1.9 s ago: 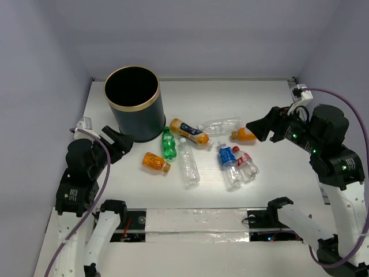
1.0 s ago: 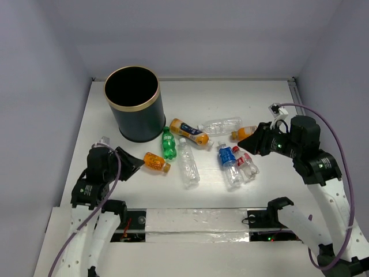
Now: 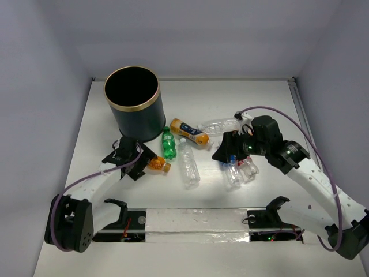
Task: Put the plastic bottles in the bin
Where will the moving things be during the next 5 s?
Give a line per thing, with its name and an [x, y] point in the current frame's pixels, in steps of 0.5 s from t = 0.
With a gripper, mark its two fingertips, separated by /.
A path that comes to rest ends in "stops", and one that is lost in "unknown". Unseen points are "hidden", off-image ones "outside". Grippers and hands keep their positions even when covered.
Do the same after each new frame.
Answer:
small orange patterned bottle: [156, 162] [155, 163] [153, 134] [128, 73] [130, 96] hidden hidden hidden hidden hidden hidden
clear bottle with white cap: [189, 163] [189, 163] [189, 163] [189, 163] [198, 148] [184, 85] [155, 62] [142, 83] hidden hidden hidden
left gripper: [156, 156]/[145, 174] [155, 156]/[145, 169] [153, 127]/[144, 142] [127, 67]/[120, 81] [133, 65]/[116, 74] [128, 92]/[125, 102] [149, 135]/[144, 143] [161, 145]/[153, 152] [167, 135]/[168, 148] [169, 130]/[172, 143] [169, 137]/[171, 149]
right gripper: [212, 158]/[228, 163] [198, 156]/[216, 155] [183, 156]/[199, 155] [183, 160]/[198, 159] [190, 147]/[204, 152] [176, 86]/[190, 98] [147, 61]/[159, 73] [135, 65]/[148, 79] [176, 90]/[189, 105] [211, 149]/[221, 158] [222, 163]/[233, 167]

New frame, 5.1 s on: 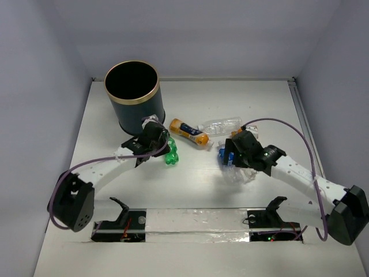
green bottle: [170, 149] [171, 148] [168, 148] [172, 148] [153, 94] hidden hidden hidden hidden hidden hidden
clear bottle with blue label: [229, 165] [229, 165] [228, 164] [225, 164] [227, 157] [219, 129] [188, 81] [166, 73] [144, 65] [125, 82] [134, 84]
left gripper: [169, 138]/[170, 151] [169, 126]/[175, 147] [178, 135]/[182, 152] [180, 140]/[184, 156] [163, 95]/[158, 109] [147, 74]/[135, 86] [146, 83]/[133, 94] [145, 110]/[136, 121] [144, 138]/[138, 148] [163, 141]/[151, 151] [189, 130]/[176, 145]
right gripper: [223, 163]/[235, 166] [217, 162]/[232, 163] [216, 162]/[230, 162] [217, 163]/[229, 163] [219, 155]/[229, 158] [212, 127]/[224, 136] [182, 79]/[195, 90] [158, 70]/[171, 81] [135, 61]/[147, 72] [156, 72]/[164, 87] [220, 128]/[230, 144]

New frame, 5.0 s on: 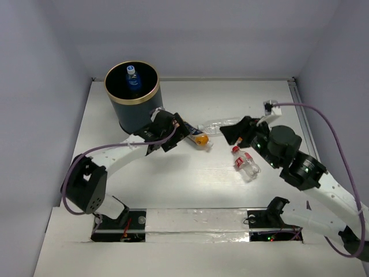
clear bottle with blue label: [134, 84] [136, 84] [140, 84] [140, 84] [140, 84] [140, 84] [140, 84] [140, 84] [141, 85] [143, 85] [144, 87]
tall orange bottle with navy label: [191, 132] [191, 132] [191, 133] [190, 141] [203, 144] [187, 133] [162, 101] [143, 80] [126, 69] [126, 80] [128, 84]
clear bottle with red cap and label: [246, 163] [246, 163] [246, 163] [246, 163] [246, 163] [245, 163] [239, 159] [237, 147] [211, 111] [177, 73] [142, 68]
left gripper: [189, 130]/[176, 145] [192, 123]/[174, 143] [194, 121]/[175, 144] [192, 130]/[177, 146] [204, 133]/[194, 145] [190, 122]/[179, 136] [166, 91]/[157, 107] [145, 71]/[135, 86] [130, 61]/[114, 71] [131, 65]/[97, 77] [115, 66]/[111, 85]
right gripper: [220, 128]/[231, 144] [226, 155]/[240, 169] [229, 170]/[246, 183] [232, 163]/[244, 173] [234, 159]/[248, 160] [232, 159]/[253, 159] [229, 163]/[248, 164] [228, 152]/[242, 154] [203, 120]/[218, 126] [167, 81]/[183, 87] [138, 69]/[151, 78]

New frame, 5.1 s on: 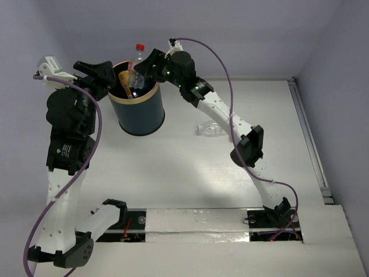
clear bottle with red cap and label: [137, 68] [135, 86] [132, 89] [132, 89] [132, 89] [132, 89] [132, 89] [132, 89] [132, 89] [133, 89] [136, 88]
clear bottle with white cap: [220, 126] [220, 126] [220, 126] [220, 126] [220, 126] [218, 125] [210, 127] [198, 93] [137, 54] [119, 62] [118, 77]
small orange juice bottle: [245, 134] [245, 134] [245, 134] [245, 134] [245, 134] [245, 134] [243, 130] [241, 124] [241, 123] [235, 118] [219, 101]
left gripper: [112, 66]/[113, 87] [146, 73]/[140, 91] [191, 84]/[186, 99] [223, 91]/[218, 112] [236, 107]/[228, 126] [234, 112]/[226, 129] [224, 116]/[214, 135] [206, 86]/[201, 105] [149, 57]/[136, 69] [131, 62]/[112, 72] [131, 68]/[103, 79]
right gripper: [134, 68]/[146, 78] [157, 72]/[162, 90] [238, 90]/[244, 105] [258, 133]/[269, 147] [253, 135]/[270, 153] [250, 135]/[268, 152] [245, 122]/[261, 139] [241, 114]/[255, 130] [240, 112]/[254, 124] [234, 107]/[248, 118] [219, 91]/[232, 101]

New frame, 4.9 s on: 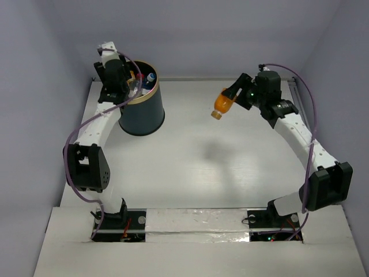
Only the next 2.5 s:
small orange juice bottle: [223, 103] [189, 86] [147, 64] [127, 86] [122, 97] [122, 97]
left gripper: [130, 69]/[104, 78] [127, 63]/[103, 87] [111, 66]/[118, 90] [114, 92]/[114, 111] [115, 90]/[114, 110] [137, 102]/[130, 120]
right gripper: [223, 93]/[236, 103] [188, 75]/[201, 85] [146, 54]/[159, 65] [131, 69]/[145, 84] [154, 64]/[164, 79] [243, 109]/[255, 134]

